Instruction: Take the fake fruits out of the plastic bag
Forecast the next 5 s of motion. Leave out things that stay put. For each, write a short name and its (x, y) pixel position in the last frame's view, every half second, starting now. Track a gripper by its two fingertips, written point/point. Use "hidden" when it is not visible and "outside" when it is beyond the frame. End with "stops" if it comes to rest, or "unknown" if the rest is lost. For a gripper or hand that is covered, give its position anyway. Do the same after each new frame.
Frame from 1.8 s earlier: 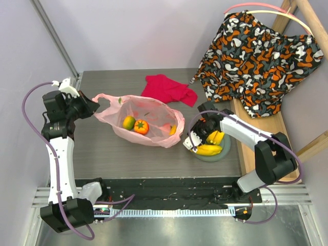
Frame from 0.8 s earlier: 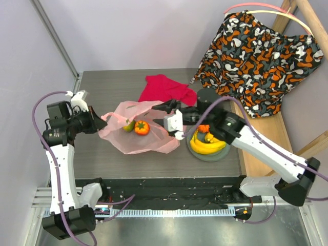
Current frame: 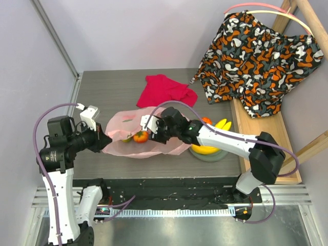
robot's left gripper: (112, 139)/(112, 139) (112, 141)/(112, 141) (112, 140)/(112, 140) (114, 138)/(114, 139) (107, 136)/(107, 136) (112, 140)/(113, 140) (115, 141)/(115, 141) (115, 143)/(115, 143) (114, 143)/(114, 143) (109, 148)/(109, 148) (106, 156)/(107, 156)
robot's right gripper: (154, 138)/(156, 127) (135, 139)/(142, 124) (134, 136)/(136, 132) (145, 127)/(145, 124) (160, 146)/(161, 142) (155, 134)/(156, 130) (160, 131)/(163, 125) (161, 134)/(164, 128) (164, 140)/(165, 138) (173, 131)/(180, 121) (171, 131)/(176, 125)

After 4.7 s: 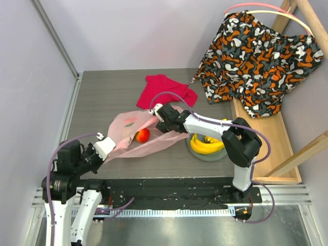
pink plastic bag: (145, 134) (145, 132) (145, 137) (144, 140) (143, 140) (142, 140) (143, 138) (144, 137) (144, 137) (143, 137) (139, 137)
oblong yellow fruit: hidden (148, 124) (150, 135) (153, 145) (153, 147) (165, 141) (193, 125) (213, 120) (218, 130) (221, 137) (221, 137)
robot's left gripper: (105, 155)/(105, 155) (109, 151)/(109, 152) (112, 143)/(112, 143) (112, 144)/(112, 144) (113, 143)/(113, 143) (113, 141)/(113, 141) (112, 131)/(112, 131) (112, 130)/(112, 130) (113, 132)/(113, 132) (111, 137)/(111, 137) (99, 139)/(99, 139)
robot's right gripper: (172, 132)/(181, 120) (162, 127)/(166, 121) (158, 143)/(160, 137) (158, 149)/(161, 136) (151, 152)/(150, 138) (147, 142)/(147, 134) (179, 111)/(182, 102) (218, 135)/(221, 128) (217, 138)/(222, 127) (170, 107)/(172, 99) (148, 144)/(147, 141)

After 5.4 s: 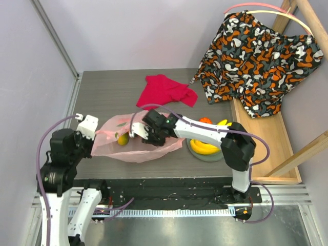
pink plastic bag: (137, 137) (138, 144) (135, 143) (132, 142) (129, 142) (125, 142) (126, 140) (135, 137) (149, 137) (150, 140) (147, 139)
green-yellow mango: (123, 138) (125, 146) (121, 145) (119, 144) hidden hidden (103, 146) (112, 143) (135, 147) stops
orange-red tomato: hidden (137, 137) (134, 136) (133, 135) hidden hidden (110, 135) hidden hidden hidden hidden
robot's left gripper: (90, 140)/(90, 140) (94, 153)/(94, 153) (95, 151)/(96, 151) (96, 151)/(96, 151) (96, 148)/(97, 148) (95, 151)/(96, 151) (95, 142)/(95, 142) (107, 132)/(107, 133) (111, 140)/(111, 140) stops
robot's right gripper: (155, 145)/(155, 142) (146, 140)/(147, 131) (136, 143)/(140, 130) (123, 143)/(127, 131) (112, 157)/(115, 144) (104, 150)/(105, 146) (136, 139)/(137, 136) (185, 142)/(186, 138) (160, 132)/(160, 125) (141, 151)/(141, 147) (132, 157)/(136, 144)

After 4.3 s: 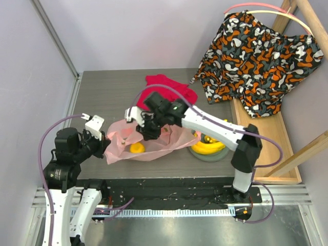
pink plastic bag: (151, 140) (148, 139) (142, 139) (138, 138) (133, 134) (133, 133) (132, 132) stops
oblong yellow fruit: (221, 137) hidden (221, 137) (221, 137) (221, 137) (221, 137) (221, 137) (221, 137) (221, 137) (224, 139) (227, 140)
green-yellow mango: (137, 149) (136, 149) hidden (125, 146) hidden (122, 142) (131, 133) (164, 89) (203, 108) (218, 124) (217, 127)
robot's right gripper: (145, 140)/(145, 136) (136, 158)/(137, 146) (131, 156)/(136, 144) (122, 150)/(128, 139) (113, 145)/(118, 136) (124, 144)/(127, 137) (136, 132)/(139, 123) (162, 86)/(168, 78) (211, 124)/(216, 117) (220, 129)/(224, 122) (216, 128)/(224, 117)

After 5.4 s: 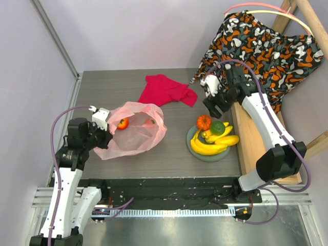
pink plastic bag: (133, 130) (135, 130) (139, 129) (143, 135) (148, 143) (146, 138) (142, 132) (140, 131) (138, 128) (135, 126) (129, 123)
orange-red tomato: (122, 123) (122, 123) (122, 124) (132, 128) (144, 134) (139, 132) (129, 130) (125, 129) (124, 128) (121, 127) hidden
robot's left gripper: (112, 135)/(112, 135) (109, 134)/(109, 134) (111, 133)/(111, 133) (117, 138)/(117, 138) (118, 139)/(118, 139) (119, 136)/(119, 137) (117, 135)/(117, 135) (116, 132)/(117, 132) (117, 132)/(117, 132) stops
robot's right gripper: (210, 116)/(218, 105) (140, 124)/(140, 116) (151, 145)/(153, 139) (158, 143)/(160, 134) (144, 143)/(152, 129) (133, 136)/(141, 125) (137, 126)/(138, 123) (134, 139)/(141, 128) (120, 131)/(131, 119) (116, 132)/(127, 121) (108, 130)/(119, 119)

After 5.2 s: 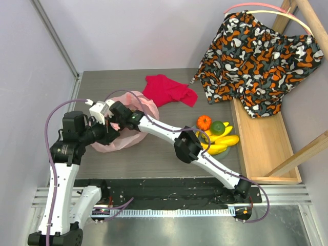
pink plastic bag: (127, 122) (125, 123) (123, 123) (145, 128) (153, 131) (157, 127) (155, 121) (154, 121) (147, 117) (126, 116) (120, 117)
orange-red tomato: hidden hidden (125, 115) (130, 126) (161, 127) (172, 122) (170, 115) (165, 114) (171, 109) (203, 131) (211, 135)
robot's left gripper: (119, 133)/(119, 133) (119, 134)/(119, 134) (118, 133)/(118, 133) (120, 135)/(121, 135) (123, 135)/(123, 135) (125, 134)/(125, 134) (125, 133)/(125, 133) (124, 130)/(124, 130) (117, 109)/(117, 109) (95, 97)/(101, 96) (102, 105)/(108, 104)
robot's right gripper: (109, 133)/(119, 123) (108, 134)/(110, 132) (128, 125)/(129, 124) (175, 146)/(177, 144) (159, 142)/(168, 131) (160, 128)/(172, 118) (164, 118)/(175, 110) (158, 121)/(167, 113) (157, 112)/(164, 99) (204, 138)/(207, 123) (215, 138)/(215, 123)

